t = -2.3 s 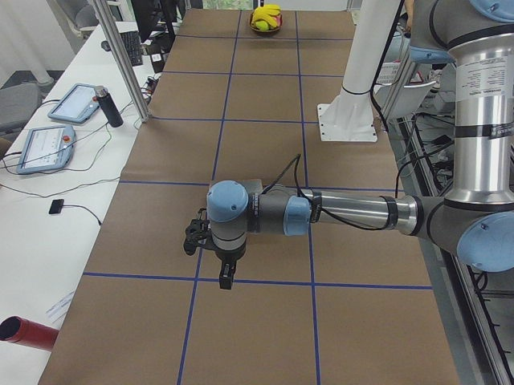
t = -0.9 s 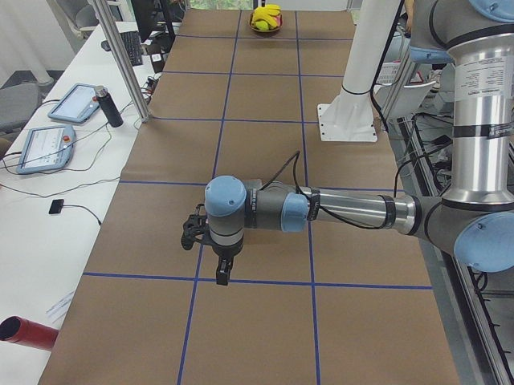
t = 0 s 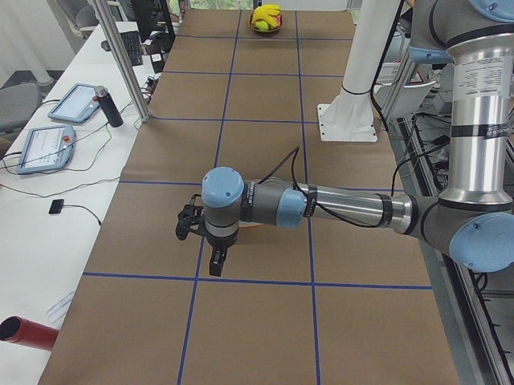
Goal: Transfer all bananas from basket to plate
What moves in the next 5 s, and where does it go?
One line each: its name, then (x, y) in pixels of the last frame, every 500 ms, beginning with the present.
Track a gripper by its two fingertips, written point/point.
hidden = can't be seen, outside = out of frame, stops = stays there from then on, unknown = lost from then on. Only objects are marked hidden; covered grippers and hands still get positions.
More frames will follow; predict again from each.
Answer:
robot's right gripper: (260, 5)/outside (257, 6)/outside (251, 7)/outside (251, 10)/(251, 2) (252, 15)/(252, 7) (252, 15)/(251, 7) (253, 16)/(253, 8) (255, 17)/(254, 10) stops

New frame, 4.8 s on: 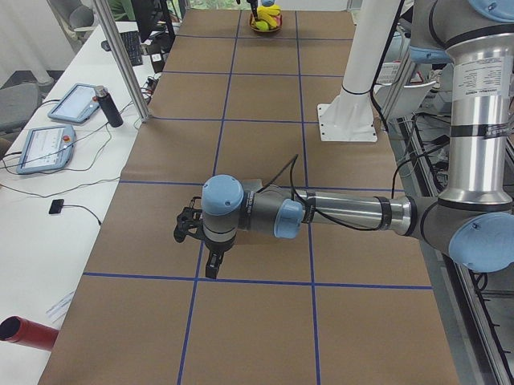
yellow banana: (266, 14) (266, 14) (266, 14) (266, 13) (267, 12) (264, 10) (261, 8) (251, 14) (243, 24) (244, 38) (245, 52)
robot's left gripper: (214, 272)/(223, 244) (214, 273)/(223, 244) (214, 273)/(223, 244) (214, 273)/(223, 244) (214, 272)/(223, 244) (214, 272)/(223, 244) (212, 271)/(221, 242) (205, 258)/(213, 230) (193, 200)/(196, 174) (193, 159)/(197, 136) (194, 143)/(198, 121)
robot's right gripper: (257, 19)/(255, 12) (257, 19)/(256, 13) (257, 19)/(256, 14) (257, 19)/(256, 15) (257, 17)/(256, 13) (255, 10)/(255, 6) (251, 6)/(251, 2) (242, 9)/(242, 7) (232, 22)/(233, 20) (226, 41)/(228, 39) (227, 55)/(229, 53)

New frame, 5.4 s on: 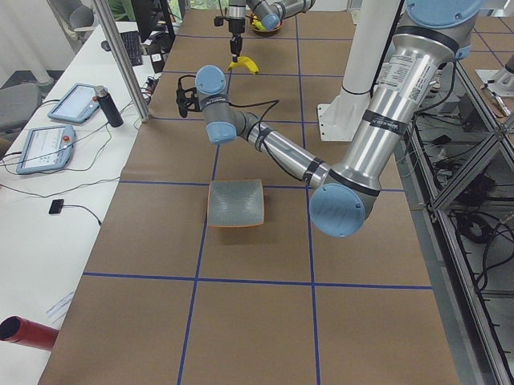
yellow banana: (245, 63) (252, 64) (259, 65) (264, 65) (266, 63) (267, 62) (268, 61) (269, 61) (270, 62) stops
robot's left gripper: (211, 126)/(208, 103) (239, 104)/(233, 83) (257, 92)/(252, 71) (269, 83)/(264, 62) (273, 76)/(270, 54) (276, 74)/(272, 52) (279, 71)/(276, 50) (279, 70)/(276, 49) (281, 69)/(279, 51) (282, 65)/(281, 56) (282, 66)/(280, 57)
robot's right gripper: (236, 62)/(238, 61) (246, 66)/(248, 65) (251, 67)/(251, 67) (252, 66)/(252, 67) (253, 63)/(252, 64) stops

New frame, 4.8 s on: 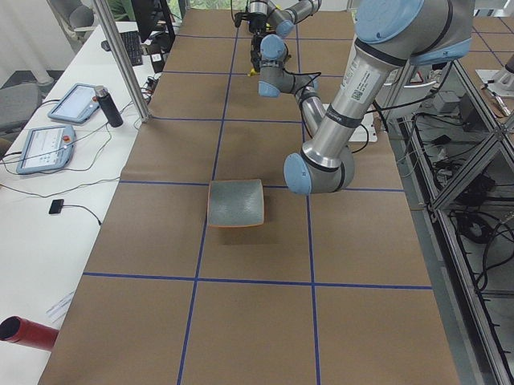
yellow banana: (271, 64) (266, 68) (259, 81) (244, 112) (235, 143) (237, 171) (235, 183) (235, 192) (236, 199) (238, 205) (238, 205)
robot's left gripper: (282, 66)/(280, 57) (281, 68)/(279, 59) (265, 80)/(263, 71) (251, 113)/(249, 104) (254, 158)/(254, 148) (248, 183)/(251, 174) (247, 195)/(250, 187) (247, 199)/(249, 192) (246, 201)/(251, 188) (242, 199)/(249, 183) (226, 190)/(235, 173)
robot's right gripper: (256, 62)/(256, 63) (255, 57)/(253, 60) (249, 49)/(248, 53) (238, 43)/(239, 45) (229, 39)/(231, 38) (232, 39)/(233, 35) (234, 36)/(235, 31) (235, 34)/(236, 28) (234, 31)/(236, 25) (236, 22)/(236, 14) (244, 14)/(242, 5)

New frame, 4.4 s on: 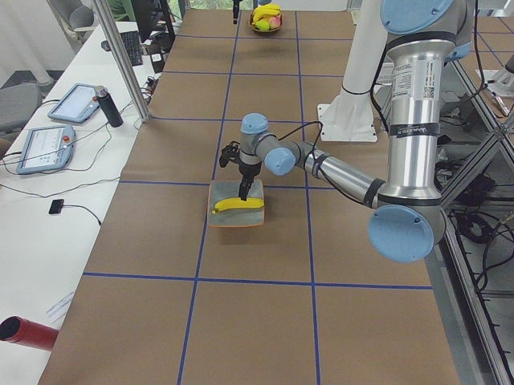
yellow banana: (267, 12) (267, 12) (267, 12) (267, 12) (267, 12) (267, 12) (267, 12) (267, 12) (266, 11) (263, 8) (260, 5)
robot's left gripper: (244, 200)/(251, 183) (228, 192)/(237, 176) (222, 183)/(231, 167) (220, 179)/(229, 164) stops
robot's right gripper: (235, 24)/(236, 16) (242, 15)/(240, 6) (250, 10)/(250, 1) (253, 11)/(253, 2) (255, 15)/(253, 6) (258, 17)/(255, 10) (259, 18)/(257, 12) (259, 18)/(257, 12) (259, 18)/(258, 14) (255, 16)/(254, 12) (252, 7)/(251, 3)

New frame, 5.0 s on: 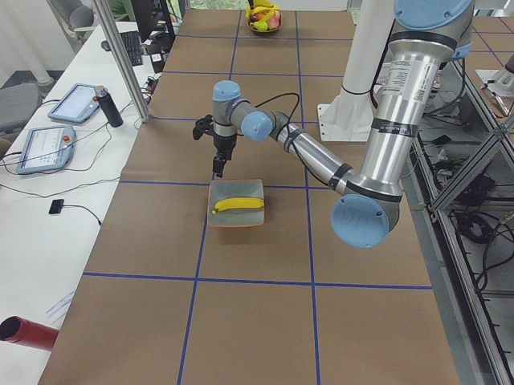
yellow banana: (260, 5) (248, 2) (240, 7) (240, 29) (240, 51) (241, 70) (245, 74) (248, 76) (249, 75) stops
robot's left gripper: (220, 177)/(229, 161) (220, 177)/(228, 161) (214, 171)/(223, 155) (214, 153)/(221, 137) (235, 127)/(237, 108) (254, 105)/(253, 85) (262, 90)/(260, 69) (262, 89)/(259, 69) (264, 86)/(262, 66) (269, 86)/(267, 67) (271, 87)/(269, 67)
robot's right gripper: (252, 7)/(251, 3) (242, 1)/outside (227, 12)/(227, 8) (223, 38)/(225, 35) (231, 61)/(233, 60) (237, 78)/(240, 77) (242, 80)/(245, 80) (246, 77)/(246, 78) stops

